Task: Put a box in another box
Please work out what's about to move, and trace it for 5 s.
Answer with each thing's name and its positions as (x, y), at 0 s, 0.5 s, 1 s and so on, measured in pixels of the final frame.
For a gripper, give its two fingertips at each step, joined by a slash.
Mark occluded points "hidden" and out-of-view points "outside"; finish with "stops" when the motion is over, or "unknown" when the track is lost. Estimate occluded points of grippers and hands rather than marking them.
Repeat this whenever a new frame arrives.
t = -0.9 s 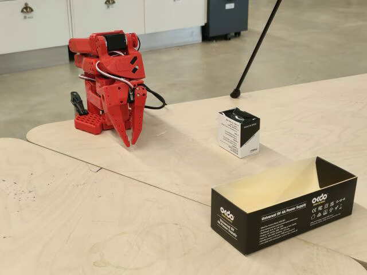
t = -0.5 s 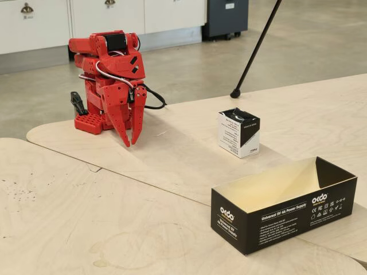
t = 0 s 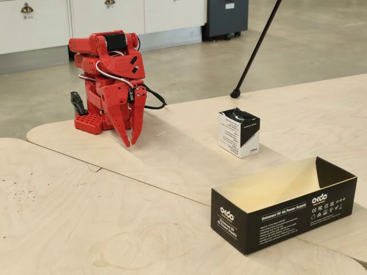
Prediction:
small black and white box: (239, 133) (239, 133) (239, 133) (239, 133) (239, 133) (239, 133) (239, 133) (239, 133) (238, 133) (238, 133) (227, 134)
red robot gripper: (128, 146)/(133, 144) (129, 146)/(134, 144) (129, 146)/(134, 144) (130, 145)/(139, 142) (123, 139)/(146, 133) (150, 91)/(181, 78) (208, 79)/(251, 64) (217, 104)/(259, 87) (218, 117)/(257, 102) (220, 130)/(255, 118) (216, 135)/(241, 127)

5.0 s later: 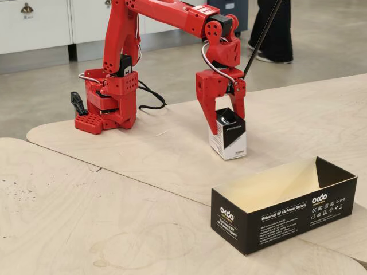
small black and white box: (227, 134) (246, 99) (261, 97) (272, 117) (283, 136) (292, 172) (293, 182) stops
red robot gripper: (216, 135)/(241, 127) (228, 97)/(261, 91) (240, 95)/(275, 88) (251, 115)/(285, 107) (262, 135)/(295, 127) (271, 153)/(305, 130) (223, 113)/(265, 89) (161, 117)/(181, 109) (134, 144)/(138, 142) (130, 147)/(134, 144) (130, 147)/(134, 144)

